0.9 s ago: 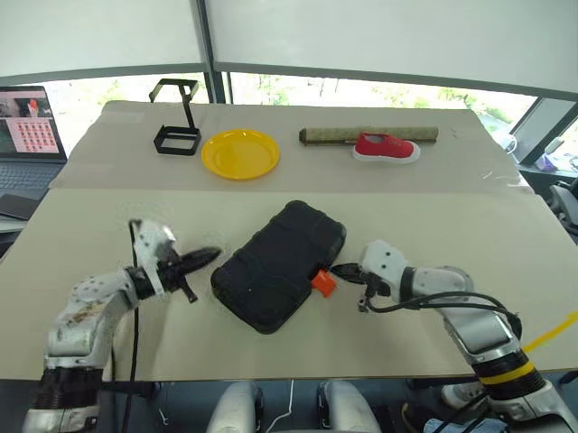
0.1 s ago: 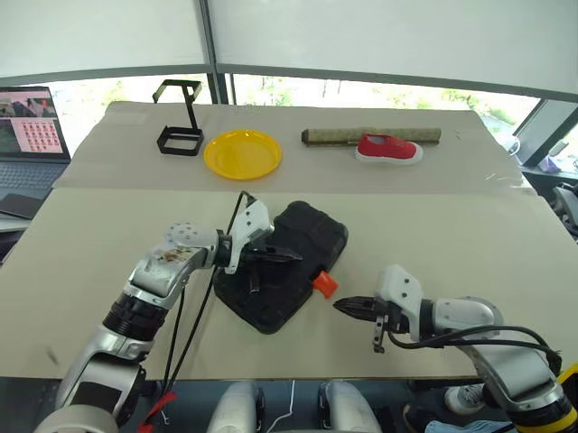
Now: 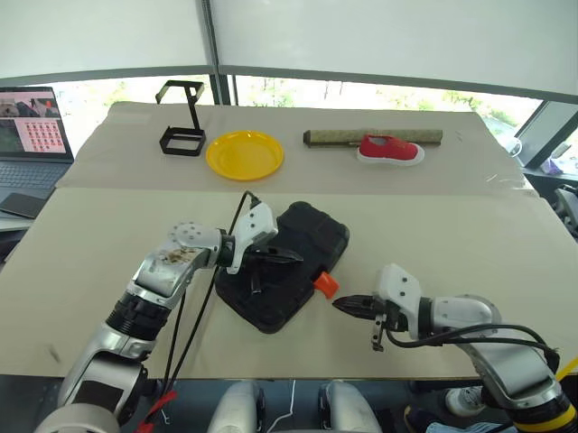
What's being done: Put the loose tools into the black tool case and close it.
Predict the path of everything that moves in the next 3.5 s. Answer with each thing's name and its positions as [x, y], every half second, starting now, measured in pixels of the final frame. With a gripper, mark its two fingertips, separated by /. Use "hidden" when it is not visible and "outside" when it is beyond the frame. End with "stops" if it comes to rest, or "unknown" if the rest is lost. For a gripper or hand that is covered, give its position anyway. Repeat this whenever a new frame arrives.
orange tool case latch: [325, 284] [323, 285] [320, 286] [317, 284] [315, 283] stops
left gripper: [303, 259]/[303, 261] [303, 259]/[303, 261] [302, 260]/[302, 262] [302, 259]/[302, 261] [302, 258]/[302, 260] [299, 258]/[299, 259] [263, 251]/[270, 266] [211, 242]/[229, 277]
right gripper: [332, 302]/[332, 305] [329, 295]/[329, 298] [326, 288]/[326, 291] [321, 287]/[321, 289] [316, 288]/[316, 291] [310, 287]/[310, 289] [333, 278]/[328, 293] [372, 266]/[359, 301]

